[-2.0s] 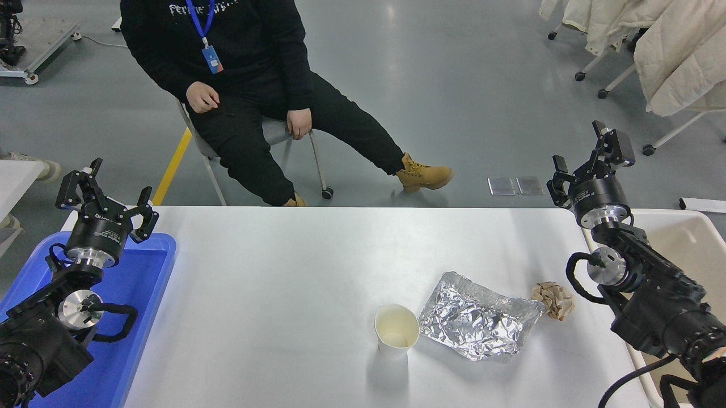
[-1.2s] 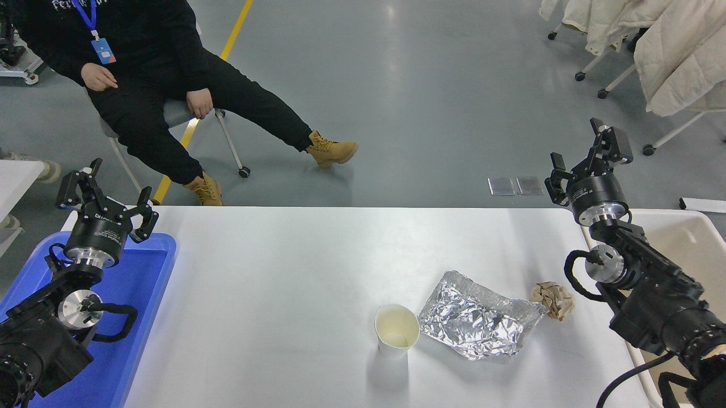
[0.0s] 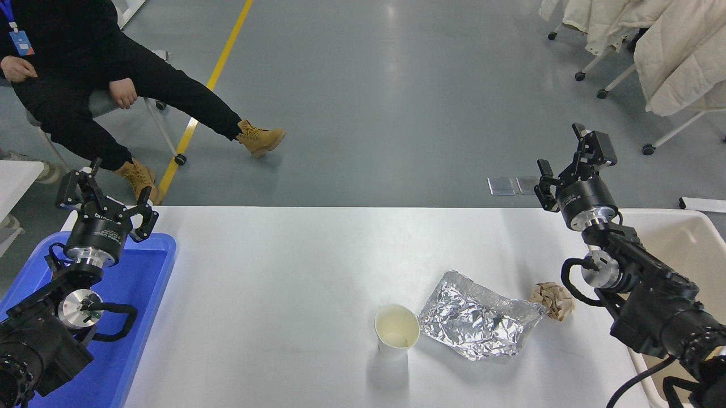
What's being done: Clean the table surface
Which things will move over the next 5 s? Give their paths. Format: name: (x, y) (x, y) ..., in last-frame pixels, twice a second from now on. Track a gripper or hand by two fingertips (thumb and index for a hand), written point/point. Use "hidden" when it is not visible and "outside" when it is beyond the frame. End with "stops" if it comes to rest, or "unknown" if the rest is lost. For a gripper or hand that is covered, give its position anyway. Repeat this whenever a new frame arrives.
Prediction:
white paper cup: (396, 332) (396, 332) (396, 332) (396, 332) (396, 332) (396, 332) (396, 332) (404, 338) (412, 328) (448, 302) (524, 239)
human hand on the left: (33, 69)/(34, 76) (33, 68)/(34, 75) (45, 59)/(46, 66) (34, 55)/(35, 63) (35, 54)/(37, 61) (42, 45)/(46, 52) (46, 43)/(49, 50) (61, 44)/(64, 51) (67, 48)/(71, 55) (72, 54)/(76, 62) (74, 55)/(78, 63)
human hand on the right: (112, 99)/(121, 108) (109, 99)/(118, 108) (106, 95)/(115, 104) (95, 94)/(104, 103) (92, 92)/(101, 102) (94, 87)/(102, 96) (92, 84)/(100, 93) (105, 79)/(115, 89) (112, 84)/(122, 94) stops
robot's right gripper: (575, 122)/(543, 155) (511, 141)/(508, 180) (451, 237)/(479, 252) (422, 319)/(456, 316) (403, 334)/(440, 328) (399, 331)/(436, 326) (399, 338)/(426, 334) (411, 342)/(411, 342) (414, 334)/(414, 334) (439, 316)/(439, 316) (523, 251)/(523, 251)

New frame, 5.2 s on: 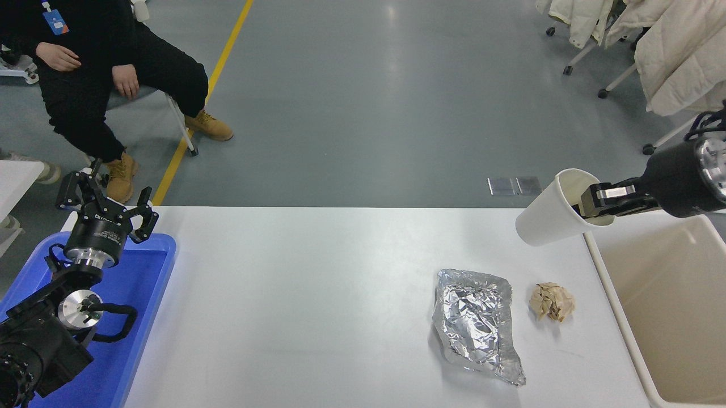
white paper cup: (560, 209) (638, 184) (708, 216) (720, 277) (704, 298) (684, 297) (675, 290) hidden hidden hidden hidden
human hand on the right: (115, 86)/(125, 96) (114, 83)/(124, 93) (113, 83)/(123, 94) (113, 82)/(123, 92) (112, 83)/(123, 93) (112, 83)/(123, 93) (112, 83)/(123, 93) (112, 83)/(123, 93) (114, 83)/(124, 93) (121, 69)/(131, 80) (140, 43)/(151, 52)
robot's right gripper: (563, 214)/(563, 214) (658, 185)/(658, 185) (719, 219)/(719, 219) outside (724, 323)/(724, 323) (686, 307)/(686, 307) (671, 278)/(695, 321) (670, 269)/(694, 312) (696, 232)/(708, 276) (677, 172)/(664, 218) (604, 156)/(583, 198)

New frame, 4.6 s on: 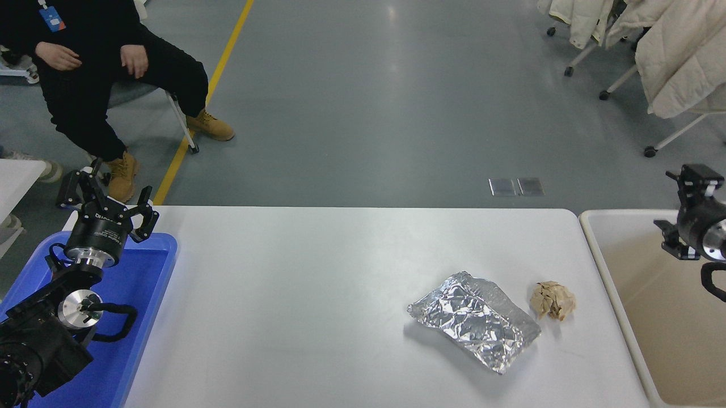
human hand on the left: (76, 53)/(81, 62) (60, 49)/(63, 59) (56, 56)/(58, 65) stops
human hand on the right: (123, 66)/(133, 77) (144, 38)/(155, 47) (141, 33)/(153, 40) stops
robot's right gripper: (669, 163)/(655, 209) (585, 161)/(562, 201) (507, 179)/(485, 213) (498, 163)/(475, 197) (507, 162)/(484, 196) (520, 159)/(486, 190) (486, 168)/(474, 203) (494, 221)/(515, 247) (545, 290)/(580, 321) (525, 332)/(557, 370) (511, 339)/(541, 377)

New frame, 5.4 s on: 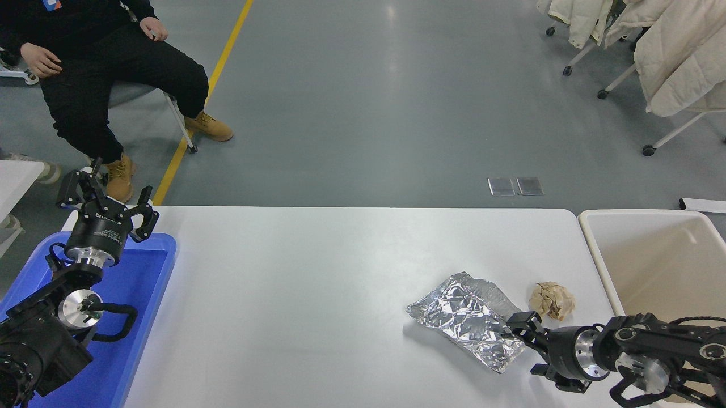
crumpled aluminum foil tray: (474, 321) (474, 321) (477, 320) (519, 296) (597, 266) (646, 263) (671, 232) (670, 238) (672, 269) (667, 279) hidden
human hand on the left: (58, 59)/(60, 68) (58, 59)/(60, 68) (58, 59)/(60, 68) (59, 58)/(61, 68) (59, 55)/(61, 64) (57, 48)/(58, 57) (60, 34)/(60, 43) (69, 21)/(68, 32) (73, 20)/(71, 29) (66, 23)/(66, 32) (64, 30)/(64, 39)
human hand on the right: (144, 33)/(155, 40) (144, 33)/(155, 40) (144, 33)/(155, 40) (144, 32)/(155, 39) (144, 30)/(155, 37) (143, 29)/(153, 36) (146, 24)/(156, 30) (152, 18)/(160, 25) (157, 16)/(165, 22) (152, 18)/(161, 25) (152, 20)/(161, 27)
robot's right gripper: (502, 332)/(526, 364) (503, 355)/(503, 355) (504, 352)/(504, 352) (553, 327)/(553, 327) (648, 291)/(648, 291) (692, 288)/(692, 288) (720, 261)/(720, 261) (708, 273)/(708, 273) (700, 308)/(700, 308) (687, 316)/(690, 324) (673, 290)/(688, 335)

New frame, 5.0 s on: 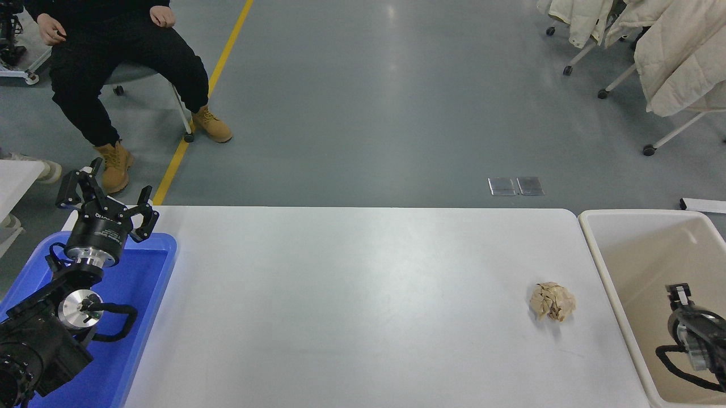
human hand on the left: (64, 31)/(64, 40) (70, 39)/(69, 48) (75, 41)/(75, 50) (75, 40)/(75, 50) (74, 39)/(74, 48) (62, 43)/(62, 52) (47, 46)/(47, 55) (44, 46)/(44, 55) (50, 47)/(50, 55) (58, 48)/(58, 57) (60, 48)/(60, 57)
human hand on the right: (152, 20)/(161, 27) (159, 23)/(167, 29) (159, 23)/(168, 28) (159, 22)/(168, 28) (159, 20)/(168, 26) (144, 21)/(153, 28) (127, 21)/(137, 27) (124, 19)/(135, 26) (130, 20)/(141, 26) (139, 22)/(149, 28) (140, 22)/(150, 28)
robot's right gripper: (673, 290)/(688, 335) (705, 262)/(717, 308) (723, 205)/(713, 252) (664, 150)/(633, 193) (580, 157)/(544, 190) (548, 153)/(511, 183) (544, 155)/(509, 184) (534, 165)/(497, 192) (529, 167)/(502, 201) (521, 205)/(531, 243) (533, 254)/(551, 298)

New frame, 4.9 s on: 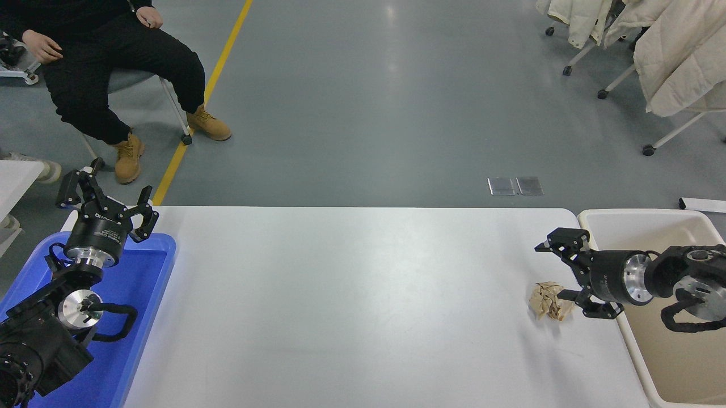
crumpled brown paper ball: (552, 301) (552, 301) (552, 301) (549, 298) (546, 295) (546, 303) (543, 291) (574, 277) (636, 263) (694, 253) (715, 250)
robot's right gripper: (536, 248)/(554, 291) (535, 269)/(552, 313) (545, 275)/(561, 319) (534, 269)/(550, 311) (534, 272)/(550, 307) (538, 293)/(541, 299) (532, 287)/(532, 287) (559, 270)/(559, 270) (631, 258)/(631, 258) (688, 252)/(690, 254) (702, 248)/(704, 250)

